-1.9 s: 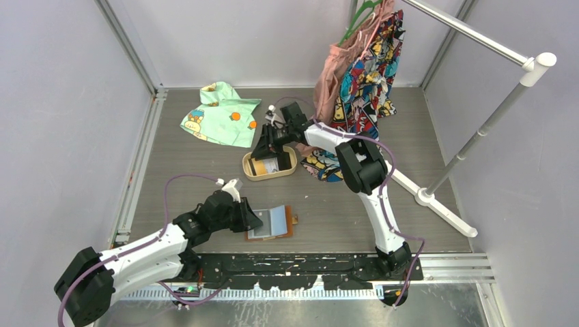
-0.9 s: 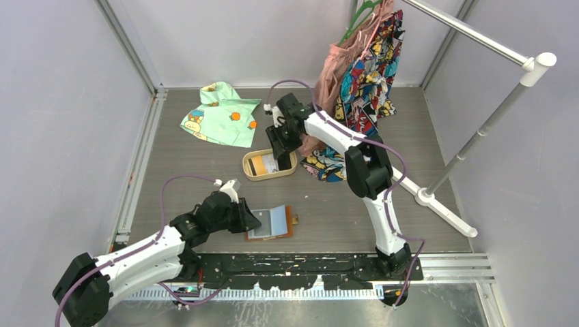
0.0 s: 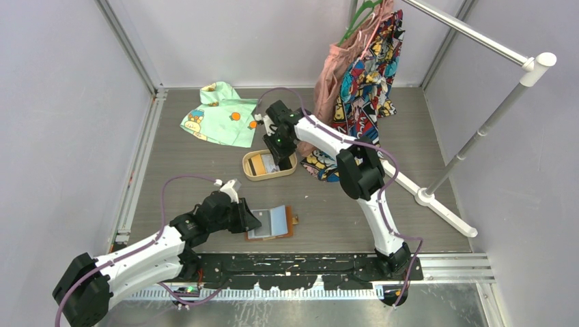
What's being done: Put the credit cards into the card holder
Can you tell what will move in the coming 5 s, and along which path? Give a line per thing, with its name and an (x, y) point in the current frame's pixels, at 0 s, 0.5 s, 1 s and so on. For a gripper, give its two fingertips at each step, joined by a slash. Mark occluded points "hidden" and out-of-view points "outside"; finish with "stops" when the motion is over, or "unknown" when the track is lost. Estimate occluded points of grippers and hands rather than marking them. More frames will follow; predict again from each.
robot's left gripper: (256, 223)/(260, 222) (257, 222)/(260, 222) (257, 222)/(260, 222) (257, 222)/(260, 221) (257, 222)/(261, 221) (258, 217)/(263, 217) (262, 187)/(271, 185) (273, 162)/(281, 157) (282, 156)/(288, 149) (284, 154)/(288, 149) (285, 148)/(289, 143)
robot's right gripper: (277, 163)/(281, 161) (278, 162)/(279, 162) (285, 155)/(286, 154) (277, 159)/(286, 156) (276, 164)/(285, 160) (279, 162)/(282, 161) (286, 157)/(288, 156) (290, 151)/(293, 151) stops

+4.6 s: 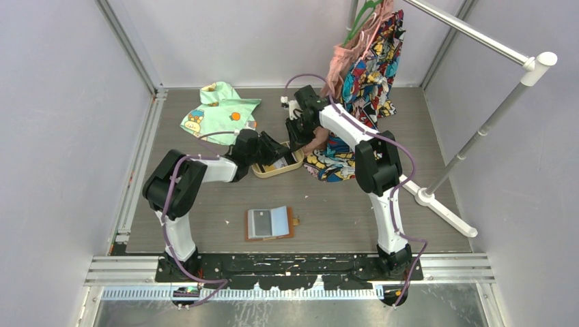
silver card with black stripe: (280, 161) (280, 160) (280, 160) (281, 161) (281, 161) (282, 161) (282, 161) (282, 162) (282, 162) (281, 161) (271, 169)
robot's left gripper: (284, 154)/(289, 149) (285, 148)/(289, 143) (287, 148)/(291, 143) (290, 149)/(293, 147) (293, 153)/(293, 152) (292, 151)/(294, 149) (289, 154)/(291, 152) (287, 154)/(289, 153) (284, 154)/(285, 153) (282, 155)/(282, 154) (267, 155)/(268, 154)
robot's right gripper: (291, 151)/(293, 150) (291, 151)/(293, 150) (291, 151)/(293, 151) (290, 148)/(292, 147) (288, 147)/(290, 146) (287, 147)/(289, 146) (287, 147)/(289, 146) (287, 147)/(289, 146) (286, 147)/(288, 146) (284, 148)/(287, 147) (272, 168)/(275, 163)

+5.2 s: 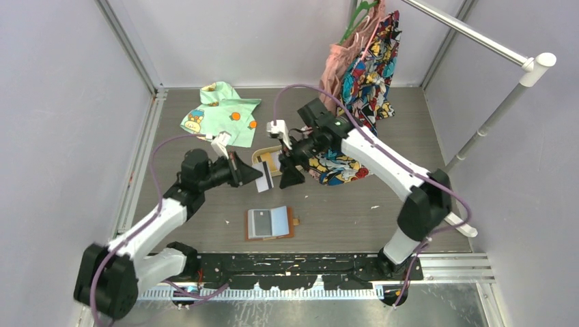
silver card with black stripe: (263, 176) (266, 192) (269, 199) (273, 205) (280, 205) stops
robot's left gripper: (261, 172)/(262, 172) (264, 190)/(264, 190) (268, 195)/(268, 195) (273, 202)/(273, 203) (264, 194)/(270, 200) (240, 225)/(256, 221) (243, 231)/(253, 228) (241, 226)/(253, 223) (251, 219)/(260, 216) (255, 224)/(260, 222) (254, 223)/(259, 222)
robot's right gripper: (280, 186)/(280, 170) (282, 203)/(280, 182) (282, 204)/(279, 189) (280, 200)/(278, 188) (281, 194)/(281, 194) (288, 198)/(288, 198) (288, 201)/(288, 201) (286, 199)/(286, 199) (282, 203)/(282, 203) (286, 198)/(286, 198) (284, 198)/(284, 198)

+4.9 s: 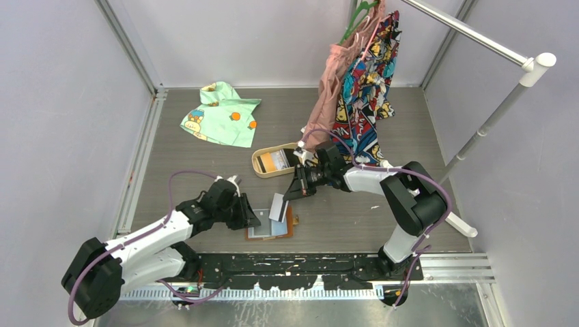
silver card with black stripe: (279, 208) (279, 212) (280, 215) (278, 220) (275, 223) (271, 224) (271, 225) (266, 227) (265, 227) (264, 227) hidden
robot's left gripper: (254, 223)/(259, 222) (254, 223)/(259, 222) (254, 223)/(259, 222) (254, 223)/(260, 221) (255, 223)/(260, 221) (255, 223)/(260, 221) (255, 223)/(260, 221) (256, 223)/(262, 221) (237, 221)/(260, 220) (237, 222)/(264, 227) (247, 223)/(273, 228)
robot's right gripper: (284, 199)/(284, 199) (284, 203)/(284, 203) (287, 207)/(287, 207) (284, 212)/(284, 212) (282, 215)/(282, 215) (276, 215)/(276, 215) (278, 217)/(278, 217) (273, 218)/(273, 218) stops

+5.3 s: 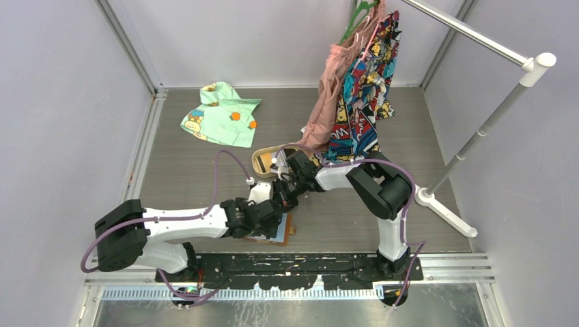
brown leather card holder: (266, 227) (269, 226) (270, 226) (270, 226) (269, 226) (275, 224) (280, 223) (284, 220) (291, 215) (294, 212) (294, 211)
silver card with black stripe: hidden (262, 226) (262, 225) (262, 224) (261, 225) (266, 224) (270, 222) (274, 219) hidden hidden hidden
robot's left gripper: (247, 223)/(273, 227) (250, 224)/(267, 225) (252, 222)/(267, 224) (241, 223)/(251, 222) (233, 232)/(253, 226) (250, 230)/(264, 223) (254, 228)/(266, 222) (263, 220)/(273, 215) (277, 207)/(286, 202) (288, 204)/(298, 199) (293, 202)/(298, 200)
robot's right gripper: (269, 216)/(269, 216) (267, 215)/(271, 215) (272, 209)/(276, 208) (275, 221)/(275, 221) (272, 220)/(272, 220) (276, 220)/(277, 220) (278, 219)/(278, 219) (282, 214)/(283, 214) (285, 214)/(287, 213) (296, 193)/(299, 191) (300, 192)/(300, 191)

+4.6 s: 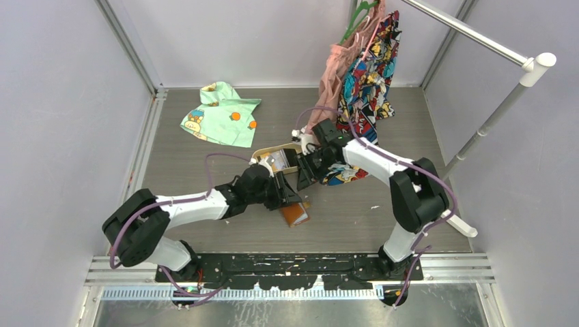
robot's right gripper: (299, 188)/(303, 186) (299, 196)/(300, 196) (299, 207)/(299, 207) (299, 207)/(299, 207) (299, 206)/(299, 206) (302, 192)/(307, 185) (305, 206)/(311, 197) (309, 202)/(310, 201) (310, 198)/(310, 198) (300, 189)/(300, 189) (299, 196)/(299, 195)

